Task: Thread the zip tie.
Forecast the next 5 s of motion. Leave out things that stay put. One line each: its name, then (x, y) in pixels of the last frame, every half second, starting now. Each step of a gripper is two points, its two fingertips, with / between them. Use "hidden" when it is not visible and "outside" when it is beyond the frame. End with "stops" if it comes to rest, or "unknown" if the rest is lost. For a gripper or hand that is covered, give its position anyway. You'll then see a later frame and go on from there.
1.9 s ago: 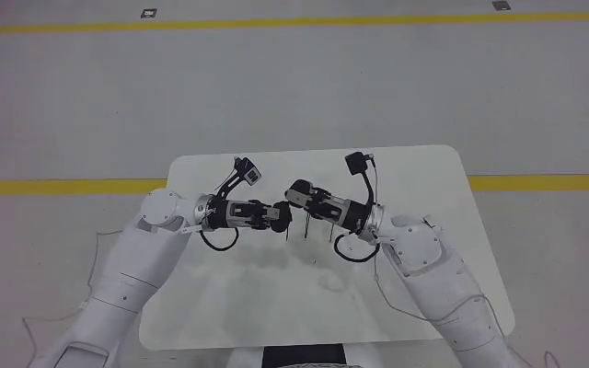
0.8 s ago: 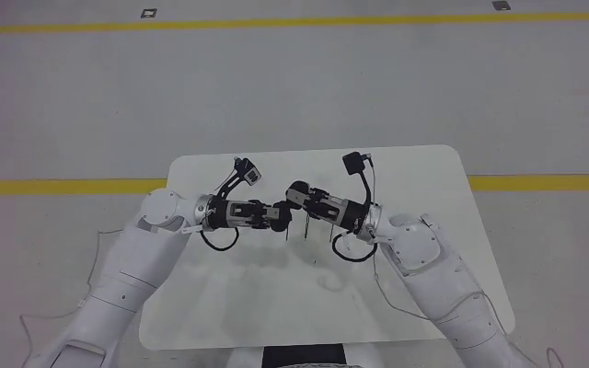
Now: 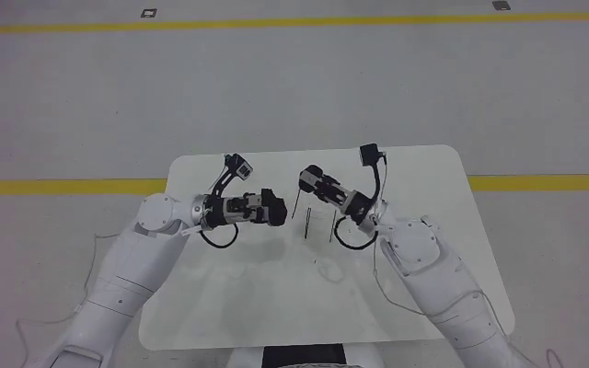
black zip tie: (298, 198) (299, 188) (303, 183) (307, 179) (311, 176) (303, 178) (298, 177) (294, 176) stops
left gripper: (271, 199)/(284, 215) (267, 185)/(280, 201) (270, 183)/(282, 200) (274, 181)/(284, 198) (272, 175)/(284, 195) (271, 172)/(285, 195) (280, 174)/(289, 187) (281, 176)/(287, 184) (284, 176)/(289, 183) (287, 177)/(291, 182) (289, 178)/(292, 181)
right gripper: (302, 174)/(305, 178) (306, 168)/(308, 172) (312, 167)/(314, 170) (318, 165)/(319, 169) (323, 164)/(325, 167) (317, 166)/(318, 169) (311, 165)/(313, 168) (308, 163)/(310, 167) stops

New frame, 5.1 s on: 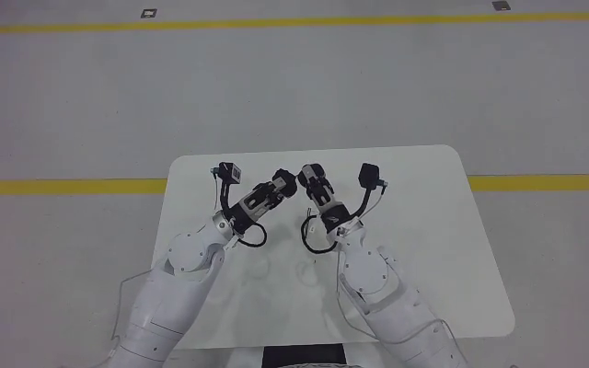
black zip tie: (293, 178) (292, 179) (292, 179) (292, 179) (292, 179) (293, 178) (287, 178) (280, 177) (274, 176) (266, 184) (253, 197)
left gripper: (289, 178)/(292, 181) (288, 178)/(291, 182) (288, 178)/(291, 182) (289, 178)/(292, 182) (290, 177)/(293, 181) (291, 177)/(294, 180) (285, 176)/(287, 179) (279, 175)/(281, 178) (273, 174)/(275, 177) (266, 180)/(268, 183) (255, 192)/(257, 195)
right gripper: (305, 167)/(307, 170) (305, 168)/(307, 171) (305, 168)/(307, 171) (304, 168)/(309, 171) (303, 168)/(310, 172) (302, 168)/(311, 172) (311, 165)/(320, 175) (320, 162)/(329, 179) (329, 159)/(339, 182) stops

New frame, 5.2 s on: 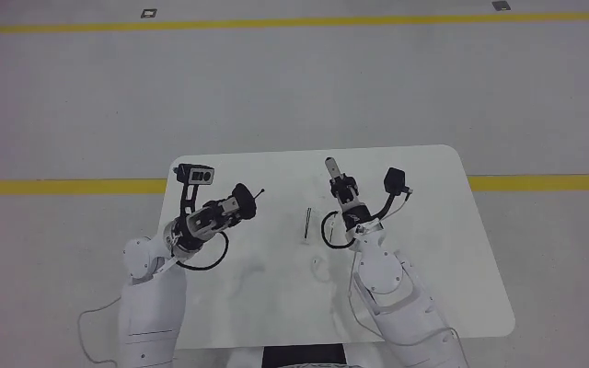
black zip tie: (247, 203) (244, 206) (239, 209) (236, 211) (231, 214) (223, 217) stops
left gripper: (249, 199)/(251, 201) (247, 201)/(249, 204) (242, 205)/(244, 207) (239, 206)/(241, 209) (234, 210)/(236, 213) (226, 212)/(228, 215) stops
right gripper: (329, 159)/(339, 182) (329, 159)/(339, 182) (322, 164)/(334, 185) (311, 174)/(327, 194) (310, 185)/(327, 204) (304, 204)/(322, 220) (295, 221)/(315, 231) (289, 224)/(313, 229) (289, 223)/(315, 226) (294, 221)/(316, 225) (301, 221)/(315, 224)

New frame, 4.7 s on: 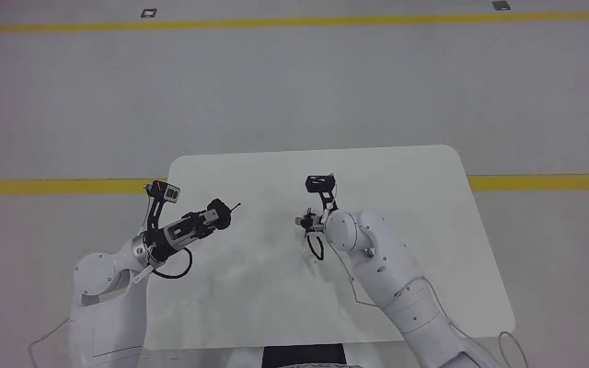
black zip tie: (223, 216) (223, 216) (223, 216) (223, 216) (223, 216) (223, 216) (223, 216) (223, 216) (224, 217) (233, 223) (241, 220)
black zip tie: (308, 223) (308, 223) (308, 223) (308, 223) (309, 223) (311, 221) (312, 218) (311, 210) (309, 204) (315, 178) (316, 165)
left gripper: (225, 212)/(227, 214) (225, 212)/(227, 214) (225, 212)/(227, 214) (225, 212)/(227, 214) (225, 212)/(227, 214) (225, 212)/(227, 214) (225, 212)/(227, 214) (225, 212)/(227, 214) (227, 213)/(229, 216) (236, 218)/(238, 221) (244, 215)/(246, 217)
right gripper: (296, 221)/(316, 224) (304, 222)/(314, 224) (305, 222)/(312, 224) (306, 223)/(311, 224) (307, 223)/(311, 223) (309, 221)/(313, 221) (310, 218)/(314, 218) (309, 210)/(313, 210) (307, 203)/(310, 204) (312, 176)/(315, 178) (313, 163)/(317, 164)

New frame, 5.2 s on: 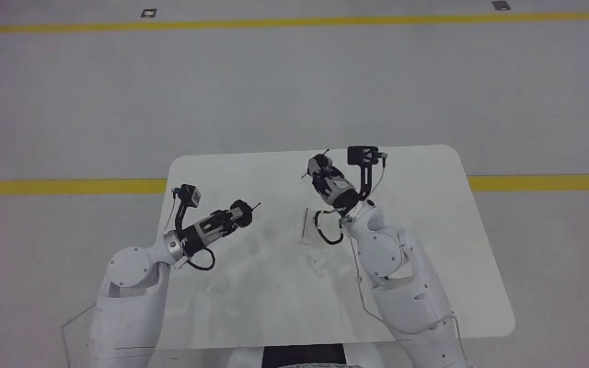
black zip tie: (244, 216) (248, 211) (260, 206) (264, 210) (265, 213) (266, 213) (268, 211) (269, 209) (259, 205) stops
black zip tie: (315, 164) (311, 161) (287, 180) (283, 184) (294, 183) (300, 186) (300, 192) (299, 192) (306, 183) (307, 177) (301, 181)
left gripper: (248, 211)/(249, 213) (253, 205)/(255, 208) (265, 200)/(267, 202) (269, 203)/(271, 206) (269, 207)/(271, 210) (271, 208)/(272, 211) (273, 206)/(275, 209) (273, 204)/(275, 207) (264, 199)/(266, 202) stops
right gripper: (312, 161)/(317, 162) (308, 157)/(313, 158) (284, 178)/(288, 178) (281, 180)/(284, 181) (292, 179)/(295, 180) (298, 182)/(302, 182) (297, 188)/(301, 188) (297, 188)/(300, 188) (303, 179)/(307, 179) (303, 173)/(307, 173) (297, 176)/(300, 176)

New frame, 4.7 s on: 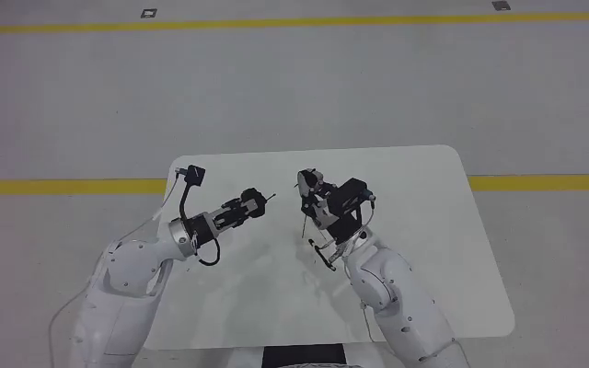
black zip tie: (305, 178) (299, 183) (294, 188) (289, 190) (289, 187) stops
right gripper: (300, 173)/(304, 173) (295, 178)/(298, 178) (289, 183)/(293, 183) (283, 186)/(287, 185) (284, 182)/(288, 182) stops

